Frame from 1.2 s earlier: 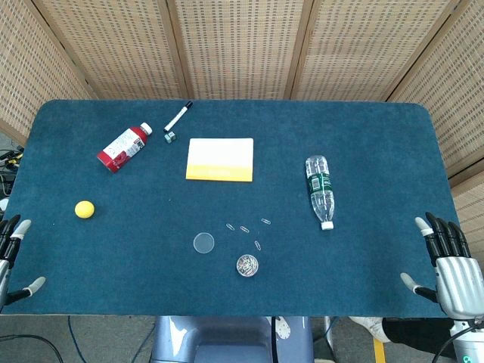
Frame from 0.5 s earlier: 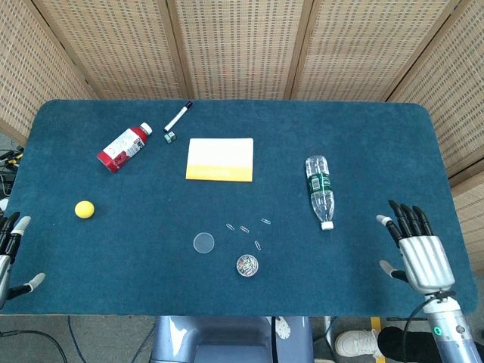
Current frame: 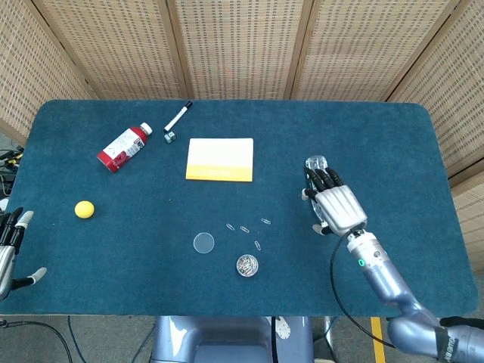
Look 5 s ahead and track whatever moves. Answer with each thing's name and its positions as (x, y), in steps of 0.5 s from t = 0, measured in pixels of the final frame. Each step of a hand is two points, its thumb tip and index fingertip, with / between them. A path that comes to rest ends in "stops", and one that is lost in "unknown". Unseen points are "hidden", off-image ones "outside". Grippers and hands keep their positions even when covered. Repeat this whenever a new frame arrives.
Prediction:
silver paper clip: (265, 221) (265, 221) (265, 221) (265, 221) (265, 221) (265, 220) (265, 219) (265, 219) (265, 219) (253, 226) (230, 253)
right robot hand: (315, 226)/(304, 198) (274, 218)/(270, 202) (267, 222)/(264, 210) (266, 225)/(263, 215) (264, 225)/(262, 216) (266, 224)/(264, 215) (268, 219)/(267, 210) (267, 221)/(265, 216) (267, 221)/(265, 217) (256, 227)/(254, 223) (233, 253)/(230, 249)

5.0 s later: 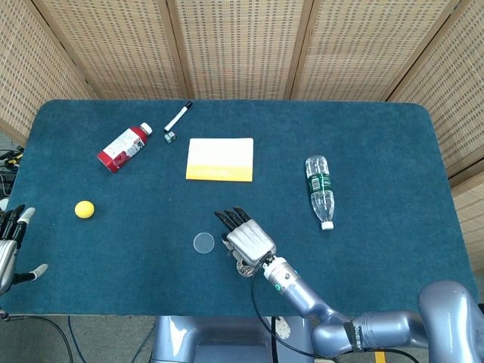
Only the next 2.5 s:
silver paper clip: (230, 253) (231, 262) hidden hidden (247, 265) (247, 265)
right robot hand: (233, 253)/(230, 249) (234, 262)/(230, 258) (238, 267)/(235, 264) (243, 267)/(238, 260) (270, 253)/(257, 227) (303, 241)/(287, 193)

